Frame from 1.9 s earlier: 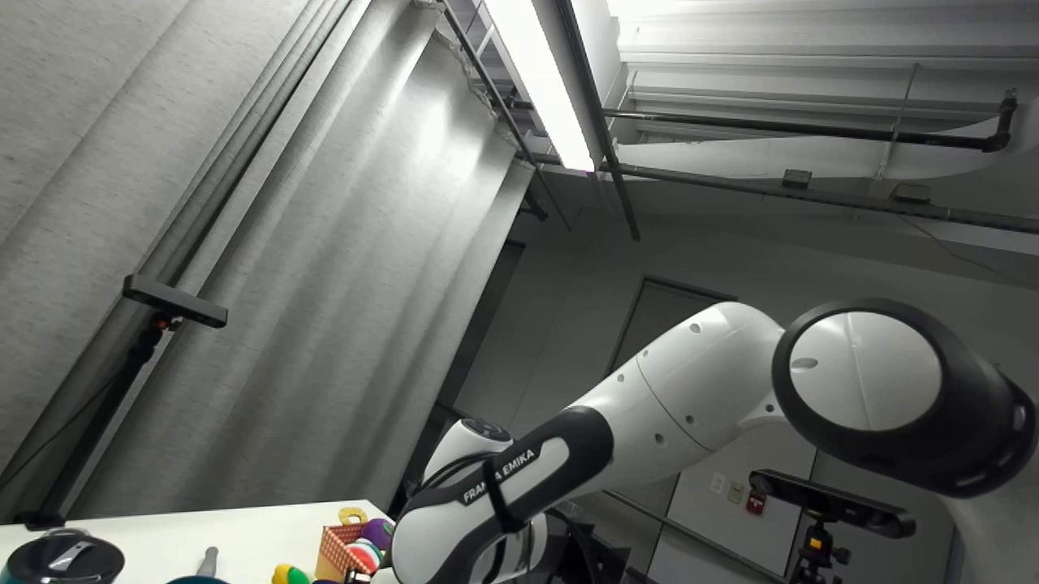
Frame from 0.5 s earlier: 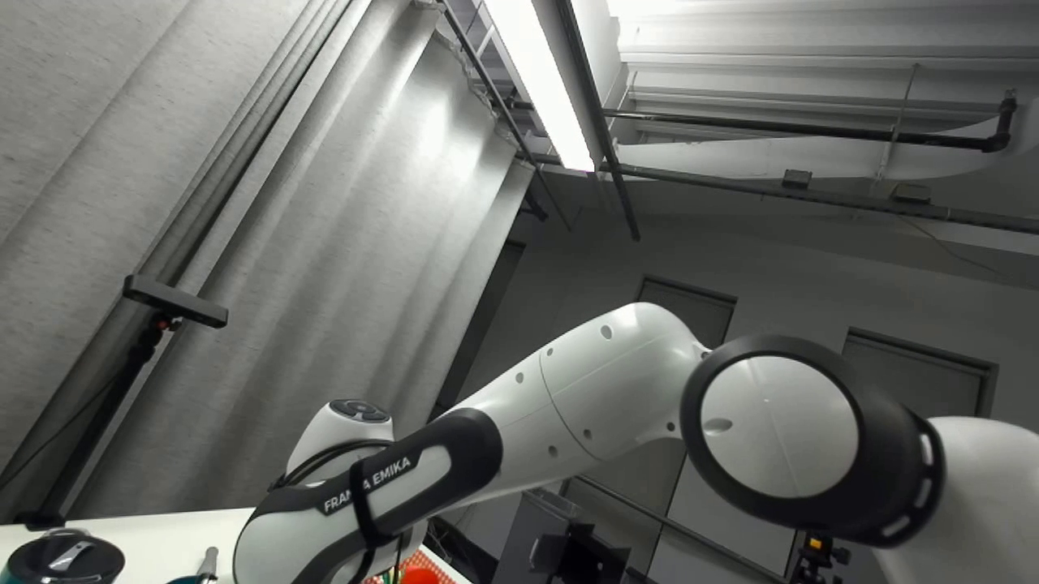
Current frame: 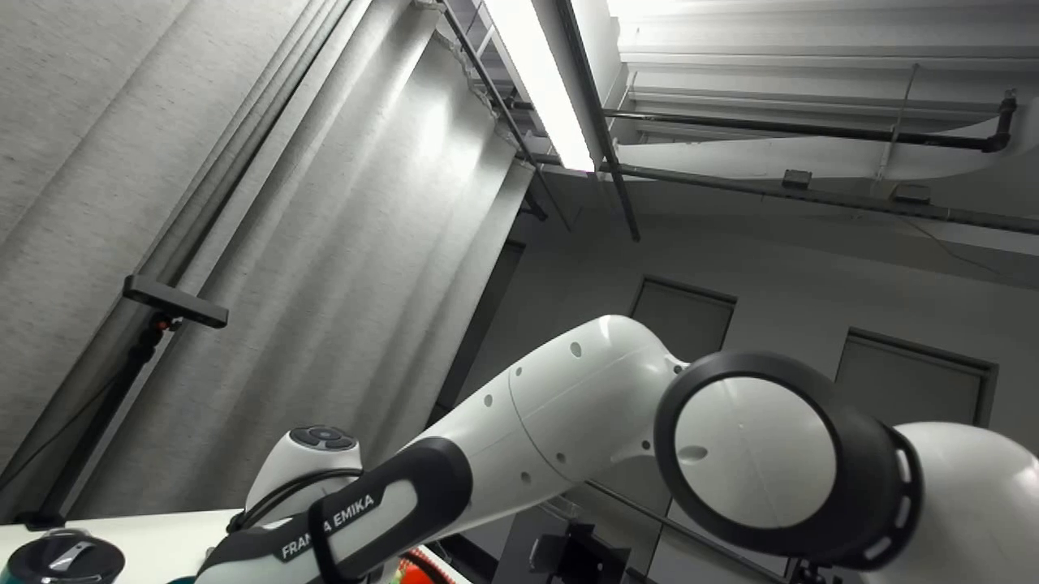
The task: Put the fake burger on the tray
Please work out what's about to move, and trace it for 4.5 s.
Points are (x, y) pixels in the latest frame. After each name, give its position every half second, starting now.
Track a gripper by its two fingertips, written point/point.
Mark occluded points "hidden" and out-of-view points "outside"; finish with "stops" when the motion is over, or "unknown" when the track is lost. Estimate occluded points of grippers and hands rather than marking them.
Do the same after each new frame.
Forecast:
gripper: outside outside outside outside outside (350, 572)/(289, 556) outside outside outside outside

